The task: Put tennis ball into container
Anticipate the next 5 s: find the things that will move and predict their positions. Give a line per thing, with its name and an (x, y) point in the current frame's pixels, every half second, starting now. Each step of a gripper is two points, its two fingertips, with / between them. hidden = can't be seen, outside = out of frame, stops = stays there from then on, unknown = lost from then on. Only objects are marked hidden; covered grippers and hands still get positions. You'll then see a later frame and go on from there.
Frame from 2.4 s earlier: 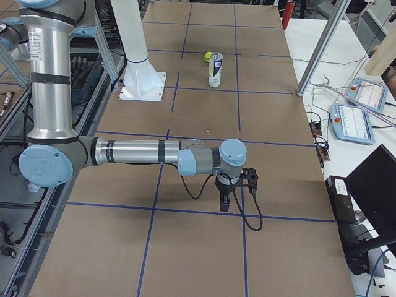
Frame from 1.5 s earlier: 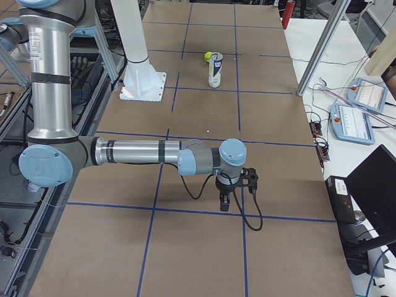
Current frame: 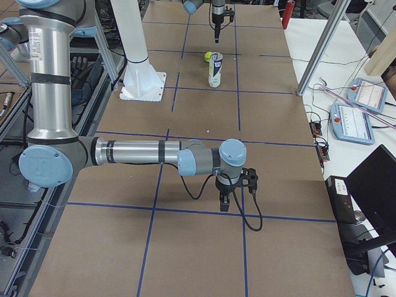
yellow tennis ball: (209, 57) (209, 57) (209, 57) (209, 57) (209, 57) (209, 57) (209, 55) (213, 42) (216, 28) (216, 29) (215, 37)
robot's left gripper: (216, 37)/(215, 44) (213, 47)/(212, 54) (213, 49)/(213, 56) (212, 51)/(213, 58) (209, 54)/(209, 61) (208, 55)/(208, 62) (208, 56)/(208, 61) (211, 47)/(211, 51) (216, 25)/(217, 30) (215, 27)/(216, 32) (212, 38)/(214, 43)

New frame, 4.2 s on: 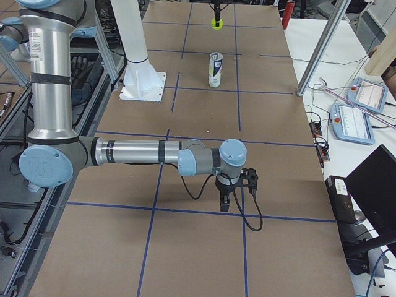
yellow tennis ball: (217, 24) (215, 31) (214, 39) (215, 46) (215, 52) (216, 59) stops
robot's left gripper: (216, 23)/(216, 28) (214, 31)/(216, 36) (213, 40)/(215, 45) (216, 47)/(218, 53) (215, 49)/(217, 54) (214, 46)/(217, 53) (218, 39)/(218, 46) (236, 26)/(234, 33) (243, 7)/(240, 13) outside/(229, 2) outside/(224, 3)

